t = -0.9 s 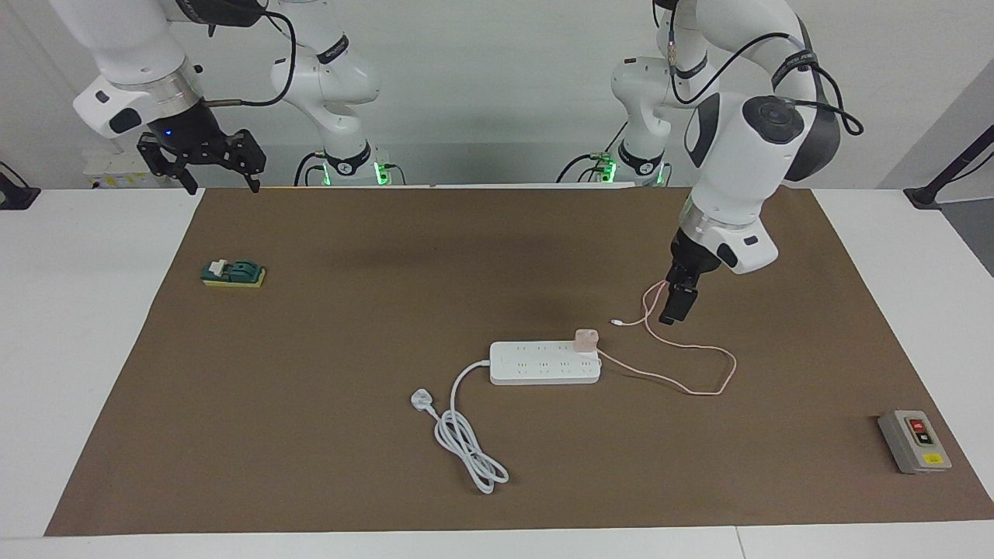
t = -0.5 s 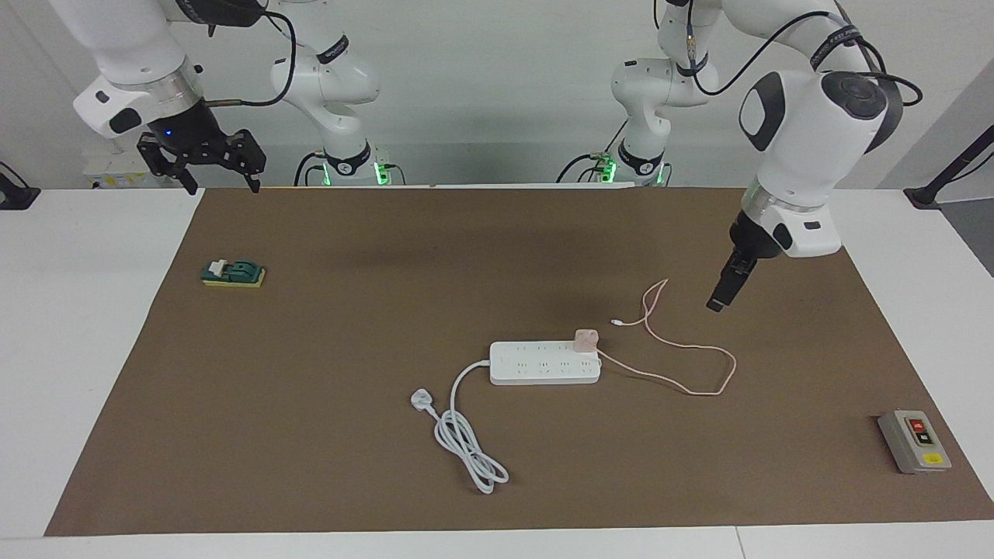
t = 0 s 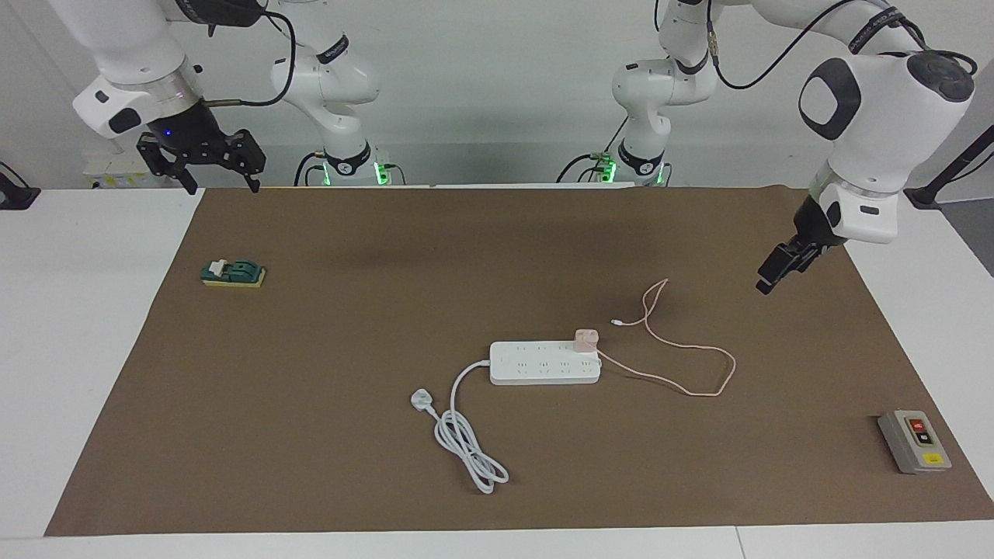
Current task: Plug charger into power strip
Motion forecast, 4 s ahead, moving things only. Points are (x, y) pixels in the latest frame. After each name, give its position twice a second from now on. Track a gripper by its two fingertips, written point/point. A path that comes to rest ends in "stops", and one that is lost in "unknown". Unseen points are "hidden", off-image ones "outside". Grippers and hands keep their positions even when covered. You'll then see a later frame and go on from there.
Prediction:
robot's left gripper: (765, 288)/(798, 268) (782, 250)/(825, 238) (791, 228)/(835, 217) (783, 214)/(828, 205) (777, 206)/(824, 200) (759, 212)/(807, 208) (748, 214)/(796, 211) stops

